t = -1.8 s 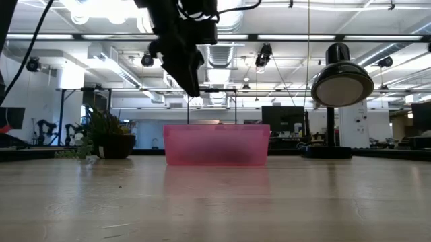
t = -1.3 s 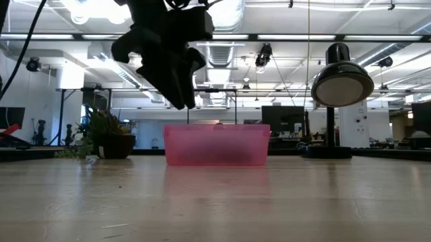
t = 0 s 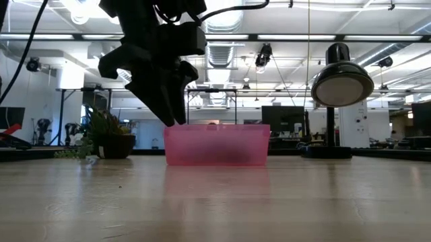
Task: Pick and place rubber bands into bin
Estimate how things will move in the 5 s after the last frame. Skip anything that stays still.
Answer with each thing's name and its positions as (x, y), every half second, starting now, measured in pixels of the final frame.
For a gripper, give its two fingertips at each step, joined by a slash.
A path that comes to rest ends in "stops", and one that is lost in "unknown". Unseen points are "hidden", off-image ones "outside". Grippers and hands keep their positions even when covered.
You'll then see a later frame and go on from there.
black rubber band: hidden hidden hidden hidden hidden hidden hidden hidden hidden (372, 34) (290, 59)
robot's left gripper: (182, 122)/(172, 125) (184, 122)/(175, 124) (184, 122)/(175, 124) (184, 122)/(175, 124) (182, 124)/(173, 127) (183, 124)/(174, 126) (184, 124)/(175, 126) (185, 123)/(176, 126) (189, 118)/(180, 120) (198, 81)/(190, 81) (161, 19)/(144, 13)
robot's right gripper: outside outside outside outside outside outside outside outside outside (358, 13)/(358, 13) (272, 59)/(272, 59)

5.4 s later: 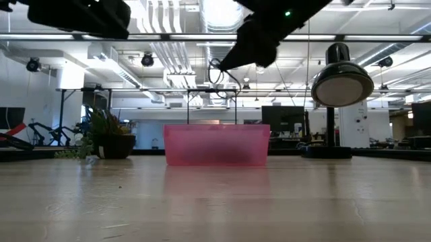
robot's left gripper: (126, 35)/(108, 30) (122, 30)/(104, 25) (125, 28)/(106, 22) outside outside outside (112, 0)/outside (101, 18)/(93, 15) (98, 15)/(88, 13) (99, 15)/(90, 12) (102, 21)/(95, 18)
robot's right gripper: (222, 68)/(222, 68) (214, 89)/(215, 89) (214, 91)/(216, 91) (224, 50)/(225, 52) (282, 22)/(280, 25) (320, 31)/(317, 34) (336, 12)/(329, 16) outside outside/(366, 3) (375, 1)/(366, 4) (351, 25)/(346, 29)

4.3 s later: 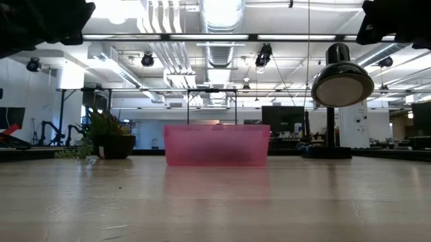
robot's left gripper: (97, 14)/(88, 11) (101, 18)/(93, 15) (104, 28)/(96, 26) (103, 26)/(96, 24) (105, 29)/(98, 27) stops
robot's right gripper: outside/(366, 3) (361, 18)/(353, 21) (352, 42)/(346, 46) (377, 33)/(367, 36) (370, 41)/(360, 45) (354, 57)/(349, 59) (354, 63)/(347, 65) (353, 35)/(348, 40) (348, 26)/(342, 31) (363, 7)/(357, 11) outside

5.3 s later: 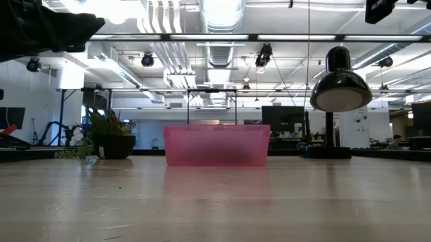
robot's left gripper: (106, 31)/(98, 29) (105, 26)/(97, 22) (107, 23)/(99, 16) (103, 10)/outside outside outside outside (97, 2)/outside stops

